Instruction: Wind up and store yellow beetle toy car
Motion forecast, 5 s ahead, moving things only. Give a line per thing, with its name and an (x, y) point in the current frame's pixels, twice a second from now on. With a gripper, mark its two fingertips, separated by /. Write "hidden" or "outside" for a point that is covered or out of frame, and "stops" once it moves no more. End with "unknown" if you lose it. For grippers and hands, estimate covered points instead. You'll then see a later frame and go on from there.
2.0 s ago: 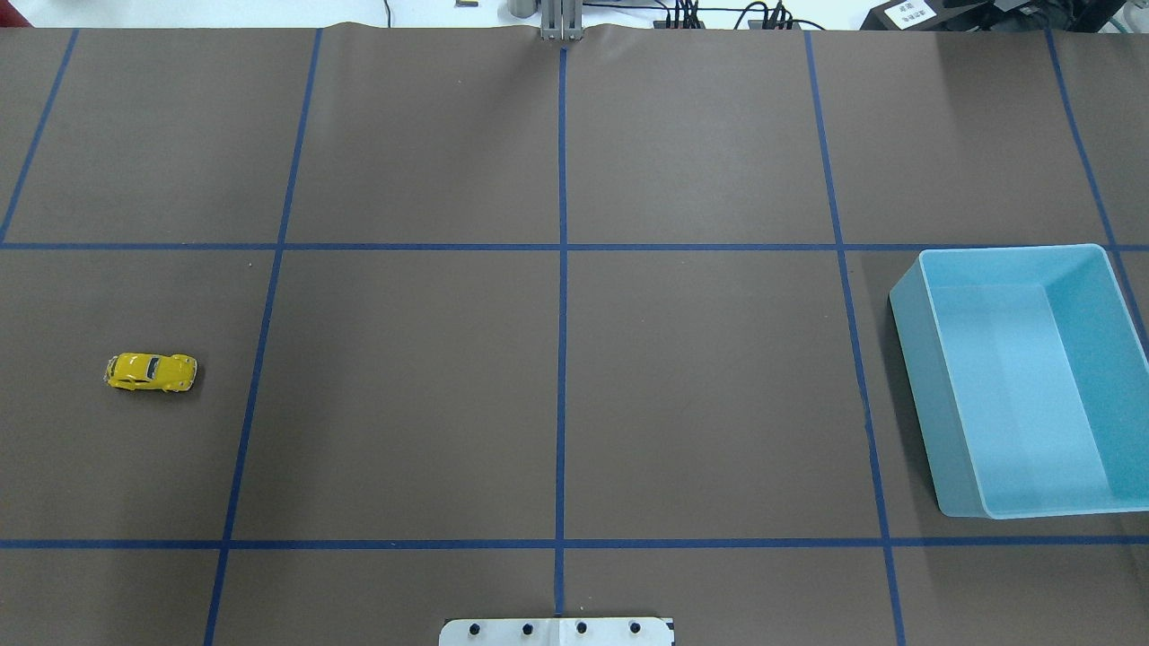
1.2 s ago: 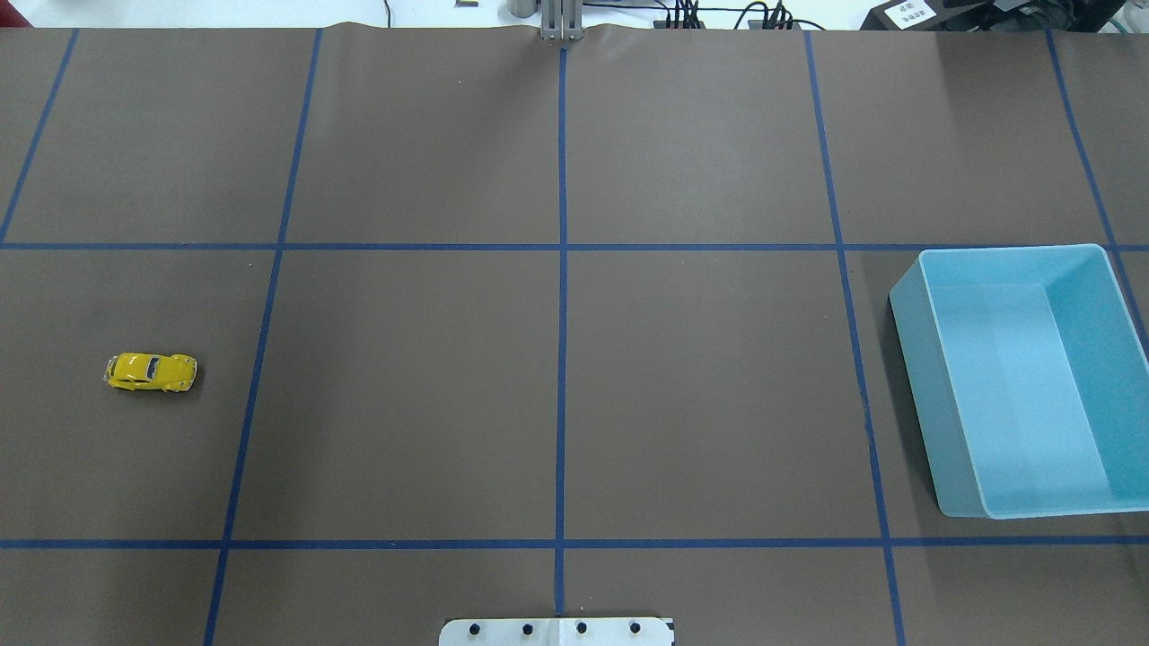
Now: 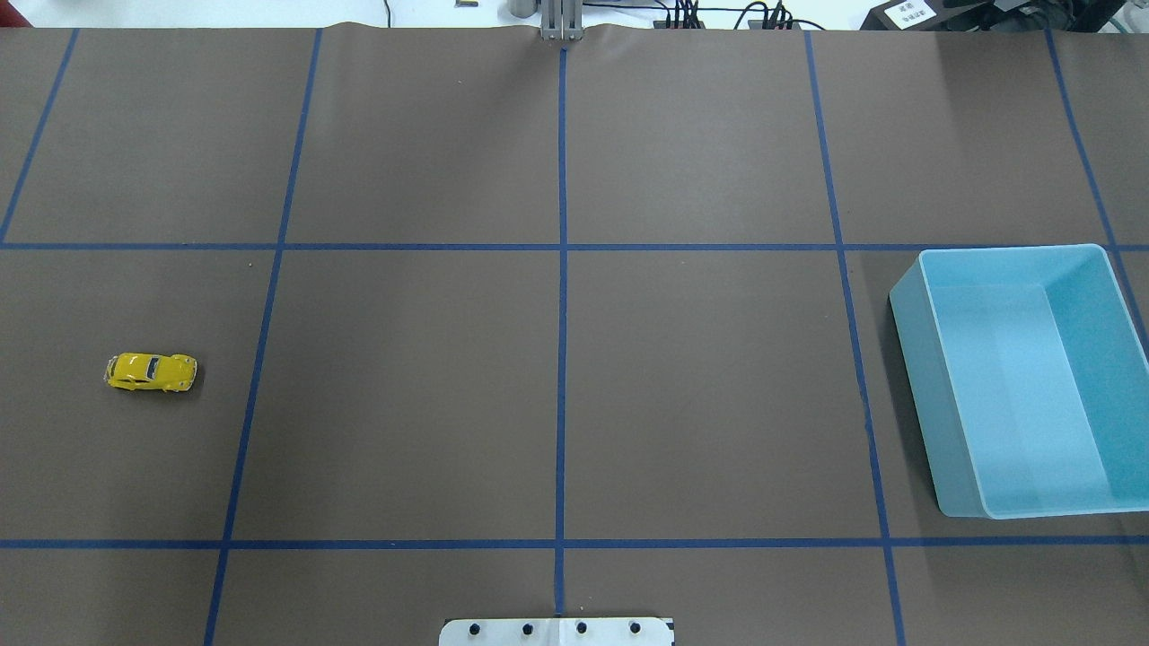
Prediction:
robot's left gripper: outside outside/(14, 385) (91, 373)/(109, 439) (171, 375)/(164, 453) (189, 368)/(183, 444) (160, 347)/(149, 419) (148, 346)/(129, 415) (138, 343)/(120, 410) (141, 338)/(124, 404) (146, 337)/(129, 401) (147, 342)/(134, 394)

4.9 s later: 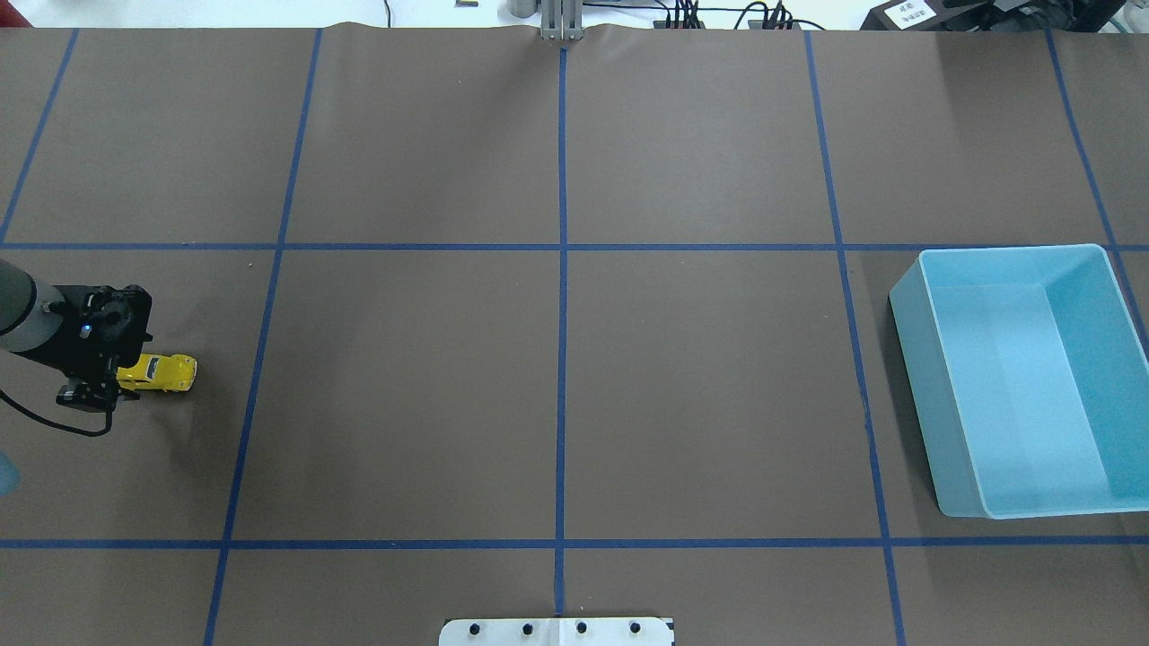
yellow beetle toy car: (151, 371) (154, 366) (165, 357) (201, 341) (233, 353) (248, 371) (241, 379) (221, 385) (204, 384) (190, 383) (181, 382)
robot's left gripper: (147, 340)/(132, 397) (151, 352)/(144, 382) (169, 337)/(162, 368) (205, 323)/(198, 355) (245, 343)/(236, 374) (249, 359)/(239, 389) (239, 367)/(228, 398) (216, 375)/(205, 405) (198, 369)/(186, 399) (184, 370)/(172, 400) (177, 369)/(165, 399)

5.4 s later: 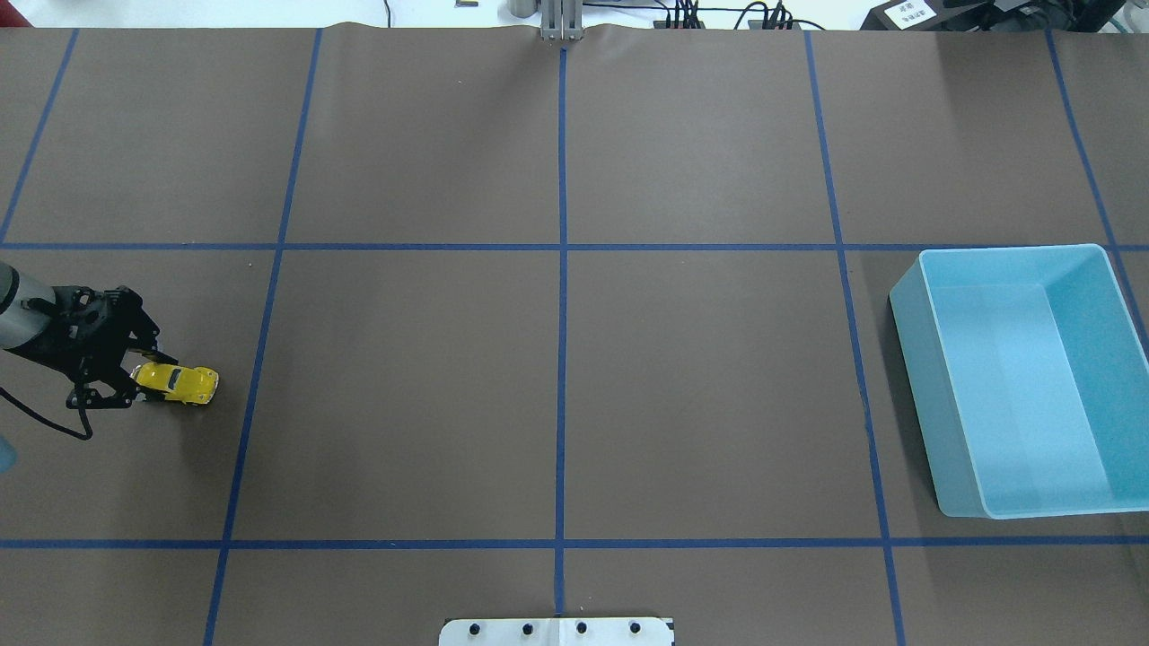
yellow beetle toy car: (174, 382) (245, 392) (382, 409) (644, 436) (796, 449) (829, 450) stops
robot's left gripper: (173, 367)/(161, 397) (166, 339)/(141, 402) (152, 325)/(130, 388) (115, 301)/(99, 364) (24, 262)/(22, 323) outside outside outside outside outside outside
robot's right gripper: outside outside outside outside outside outside outside outside (1039, 253)/(1088, 209) (934, 304)/(965, 249) (817, 404)/(830, 342)

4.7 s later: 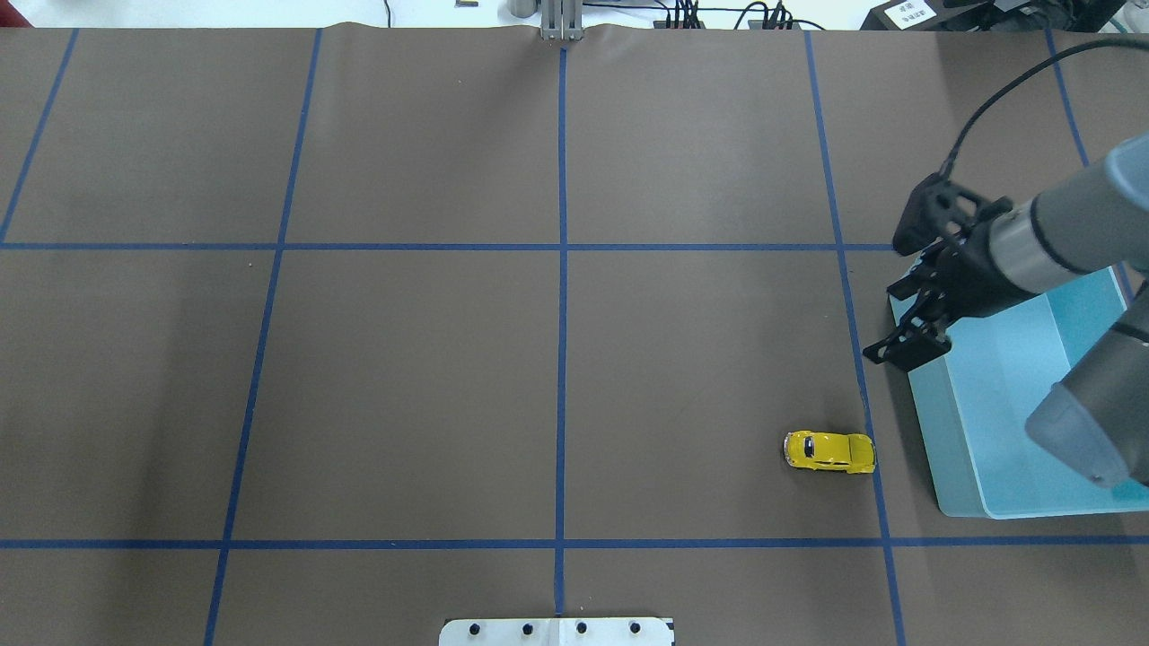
robot's right gripper: (876, 352)/(897, 294) (798, 427)/(807, 363) (804, 364)/(824, 300) (804, 365)/(816, 297) (806, 470)/(803, 397) (850, 468)/(828, 397) (848, 458)/(831, 390) (832, 479)/(821, 411) (839, 481)/(828, 414) (839, 483)/(829, 421) (841, 461)/(836, 429)

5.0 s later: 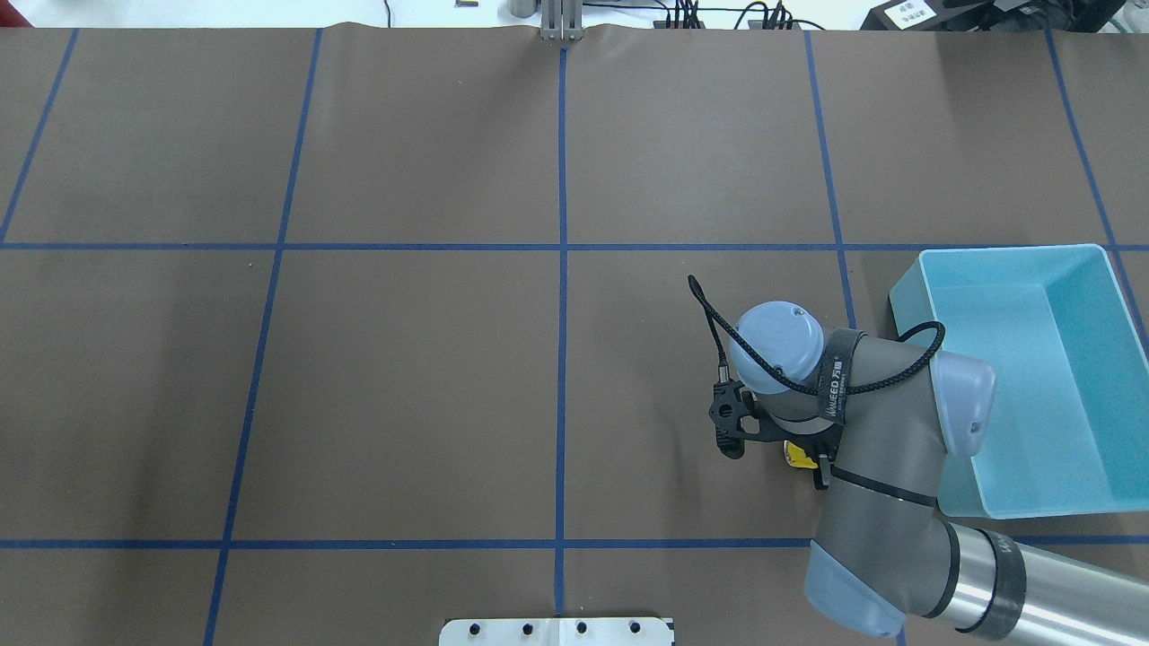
yellow beetle toy car: (829, 450) (850, 409) (899, 359) (1002, 356) (1016, 360) (979, 363) (964, 364) stops
robot's right gripper: (841, 460)/(836, 428) (858, 428)/(854, 395) (929, 353)/(922, 319) (1033, 358)/(1017, 325) (1052, 372)/(1035, 340) (1035, 369)/(1008, 315) (1091, 315)/(1096, 246) outside outside outside outside

